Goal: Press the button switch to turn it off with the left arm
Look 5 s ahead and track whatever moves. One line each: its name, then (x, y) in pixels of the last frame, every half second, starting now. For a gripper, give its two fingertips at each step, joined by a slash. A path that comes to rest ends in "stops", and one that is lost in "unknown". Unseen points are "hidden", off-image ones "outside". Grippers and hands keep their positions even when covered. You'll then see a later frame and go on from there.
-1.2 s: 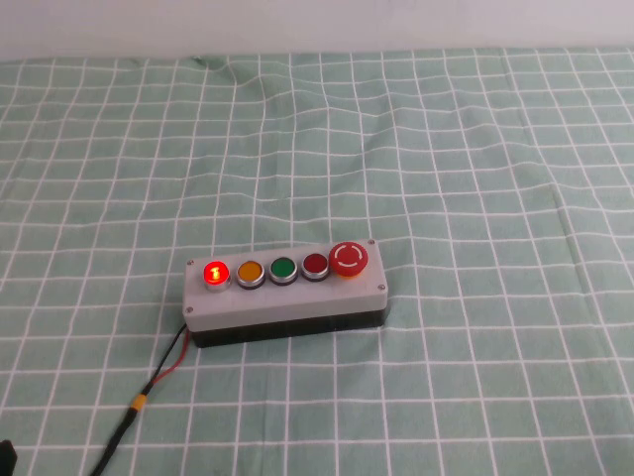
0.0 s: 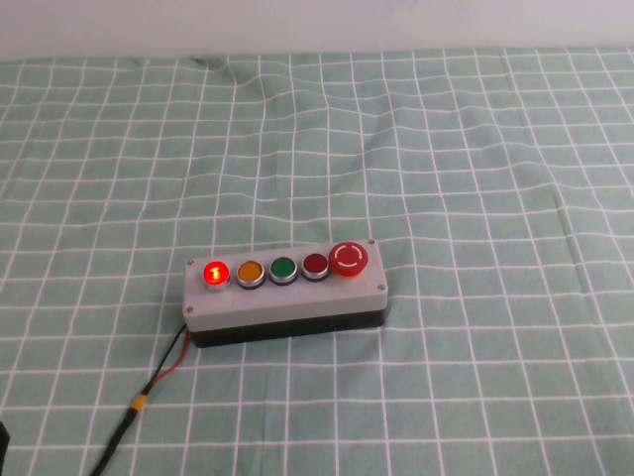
black robot gripper: (0, 424)/(2, 423) outside outside outside outside (82, 207)/(82, 218) (210, 214)/(207, 226) (245, 217)/(242, 228) (240, 203)/(237, 214) (236, 189)/(233, 200) outside

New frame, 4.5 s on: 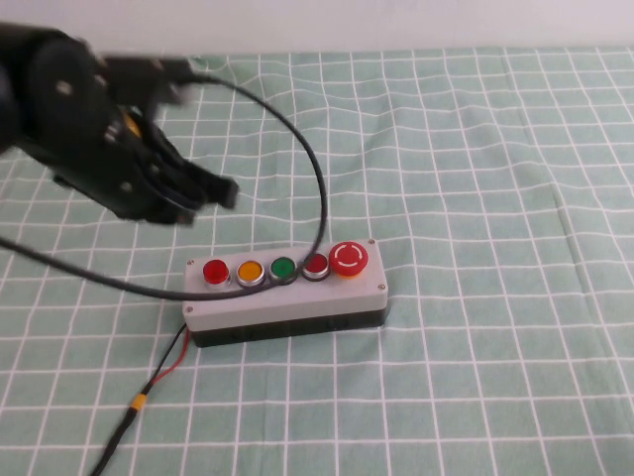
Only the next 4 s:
black robot gripper: (236, 189)/(233, 200) outside outside outside outside outside (4, 441)/(12, 440) (14, 443)/(25, 443) (14, 443)/(25, 443)

